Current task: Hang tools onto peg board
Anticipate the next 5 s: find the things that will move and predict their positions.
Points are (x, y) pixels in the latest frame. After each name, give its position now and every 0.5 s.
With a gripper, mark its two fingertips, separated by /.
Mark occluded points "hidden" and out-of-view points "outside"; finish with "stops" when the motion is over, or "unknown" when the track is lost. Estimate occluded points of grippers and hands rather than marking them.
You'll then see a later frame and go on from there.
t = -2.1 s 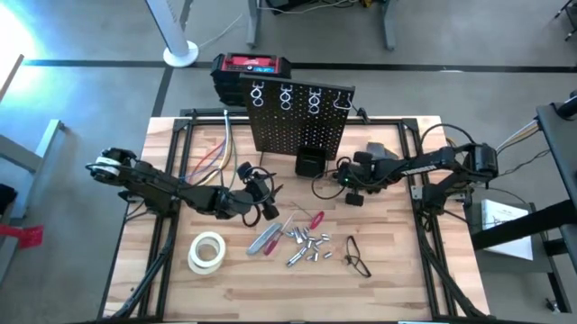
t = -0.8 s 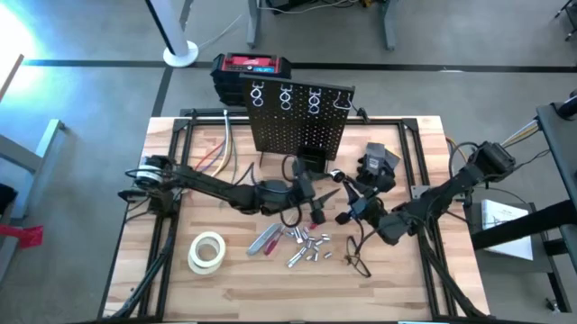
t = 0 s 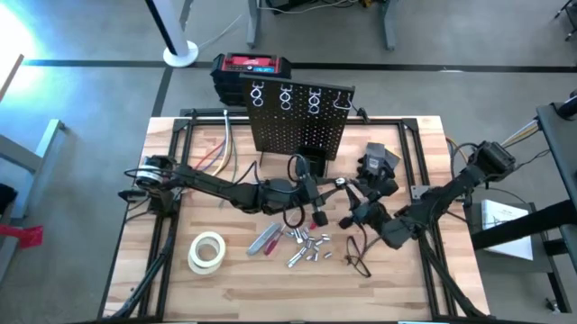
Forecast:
silver ratchet wrench: (342, 184) (345, 200) (345, 200) (345, 204) (346, 206) (346, 205) (353, 176) (371, 113) (357, 84) (347, 86) (344, 98)
robot's left gripper: (340, 180)/(341, 184) (337, 195)/(338, 199) (338, 193)/(338, 197) (338, 199)/(337, 203) (338, 199)/(338, 203) (338, 197)/(337, 202) (325, 187)/(324, 201) (308, 182)/(309, 193) (297, 180)/(299, 190) stops
robot's right gripper: (346, 184)/(351, 180) (362, 202)/(363, 190) (355, 202)/(356, 191) (339, 204)/(340, 193) (339, 204)/(339, 198) (339, 199)/(339, 196) (356, 169)/(356, 166) (384, 107)/(386, 104) (370, 74)/(371, 71) (355, 76)/(357, 73) (347, 84)/(348, 82)

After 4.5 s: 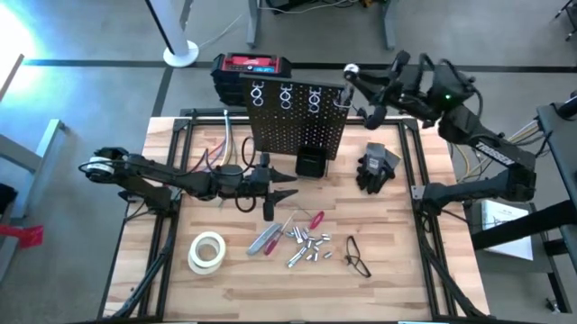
silver ratchet wrench: (347, 86) (344, 98) (343, 107) (345, 112) (345, 116) (343, 119) stops
robot's left gripper: (297, 181)/(298, 191) (297, 180)/(298, 190) (296, 182)/(297, 192) (296, 181)/(297, 191) (296, 181)/(297, 191) (296, 180)/(297, 190) (269, 162)/(273, 171) (254, 147)/(258, 154) (246, 135)/(254, 145) (245, 133)/(255, 147) (252, 127)/(261, 142)
robot's right gripper: (355, 76)/(357, 73) (347, 84)/(348, 82) (348, 98)/(349, 96) (348, 102)/(349, 100) (352, 100)/(356, 91) (370, 96)/(373, 88) (370, 140)/(370, 134) (348, 172)/(348, 170) (348, 167)/(349, 164) (352, 158)/(354, 155) (354, 147)/(356, 144)

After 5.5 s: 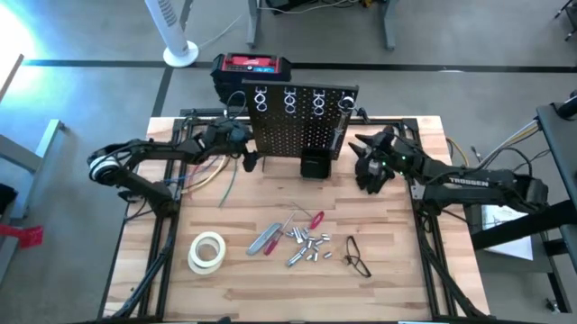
red-handled screwdriver: (278, 237) (278, 237) (278, 237) (278, 237) (278, 237) (278, 237) (278, 237) (274, 231) (284, 225) (291, 223) (292, 220)
grey utility knife: (264, 238) (264, 238) (264, 238) (264, 238) (264, 238) (264, 238) (264, 238) hidden (229, 206) (229, 206) hidden
small chrome socket: (290, 234) (290, 234) (290, 234) (290, 234) (290, 234) (290, 234) (292, 235) hidden (282, 251) (282, 255) (280, 260)
robot's left gripper: (263, 139)/(269, 153) (253, 143)/(259, 158) (252, 178)/(256, 193) (262, 208)/(266, 226) (272, 223)/(277, 241) (287, 216)/(291, 233) (285, 223)/(288, 232) (285, 221)/(286, 224) (303, 224)/(303, 224) stops
robot's right gripper: (348, 143)/(354, 136) (352, 147)/(357, 141) (345, 182)/(347, 178) (341, 190)/(343, 186) (340, 193)/(341, 189) (340, 196)/(341, 193) (340, 197)/(341, 195) (340, 197)/(341, 196) (333, 211)/(333, 210) (318, 228)/(318, 219) (316, 224)/(316, 223)

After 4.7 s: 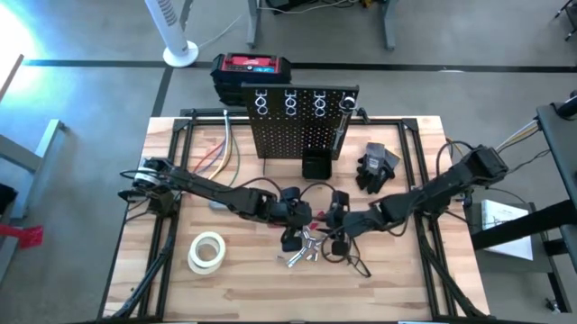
red-handled screwdriver: (291, 223) (293, 218) (295, 211) (295, 200) (286, 203) (286, 204) (286, 205) (276, 174) (250, 112) (247, 85) (253, 84)
small chrome socket: (281, 258) (280, 262) (279, 264) (279, 262) (281, 258) (282, 253) (283, 248) (285, 239) (288, 232) (291, 224) (292, 217)
robot's left gripper: (308, 222)/(308, 222) (307, 223)/(307, 224) (285, 205)/(286, 211) (268, 188)/(270, 197) (276, 188)/(278, 205) (281, 192)/(283, 204) (281, 195)/(281, 201) (276, 169)/(278, 176) (245, 97)/(249, 104) (246, 66)/(250, 73) (253, 68)/(257, 74)
robot's right gripper: (316, 229)/(316, 221) (315, 222)/(315, 222) (317, 213)/(317, 213) (320, 213)/(320, 213) (307, 215)/(307, 215) stops

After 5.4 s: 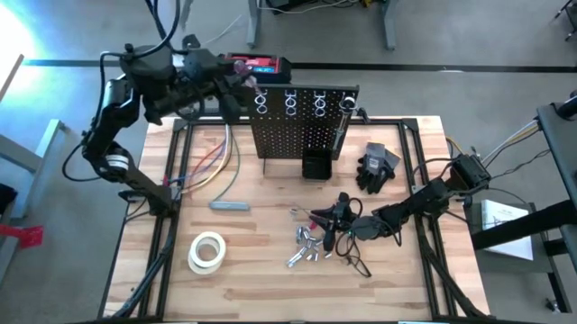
red-handled screwdriver: (250, 78) (248, 83) (250, 88) (260, 92) stops
red T-handle hex key: (312, 217) (312, 217) (312, 217) (312, 217) (312, 217) (312, 217) (312, 217) (312, 217) (313, 223) (313, 231) (315, 251)
robot's left gripper: (248, 63)/(252, 70) (243, 67)/(247, 73) (251, 75)/(254, 81) (262, 75)/(266, 81) (266, 84)/(272, 92) (237, 66)/(244, 75) (242, 112)/(245, 126) (250, 194)/(253, 206) (249, 217)/(252, 227) (254, 216)/(258, 226) (270, 231)/(271, 242)
robot's right gripper: (309, 216)/(311, 212) (309, 214)/(311, 211) (309, 214)/(311, 210) (309, 214)/(310, 211) (309, 214)/(311, 210) (310, 214)/(312, 209) (315, 215)/(318, 210) (315, 223)/(315, 215) (320, 226)/(318, 215) (321, 225)/(320, 221) (323, 255)/(321, 251)

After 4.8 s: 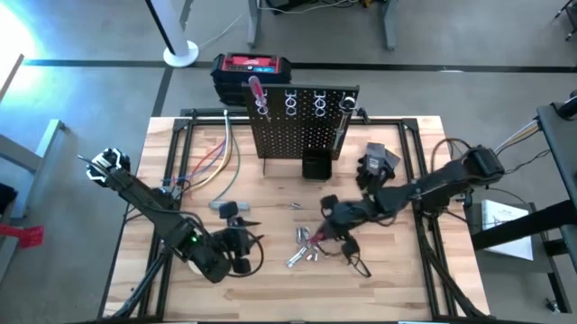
red T-handle hex key: (314, 236) (312, 263) (306, 273) (307, 278) (307, 279) hidden hidden (199, 288) hidden hidden hidden
robot's left gripper: (261, 223)/(263, 234) (280, 242)/(279, 253) (285, 251)/(284, 259) (286, 253)/(285, 258) (286, 254)/(286, 255) (286, 256)/(284, 262) (274, 226)/(274, 233) (237, 255)/(238, 260) (216, 281)/(218, 286) (208, 283)/(209, 287) (204, 281)/(205, 286)
robot's right gripper: (321, 238)/(320, 234) (319, 268)/(316, 264) (316, 276)/(313, 273) (316, 278)/(313, 274) (316, 279)/(313, 275) (316, 279)/(315, 277) (315, 265)/(315, 265) (314, 263)/(314, 263) (312, 264)/(312, 264) (311, 260)/(311, 260) (301, 232)/(301, 232)

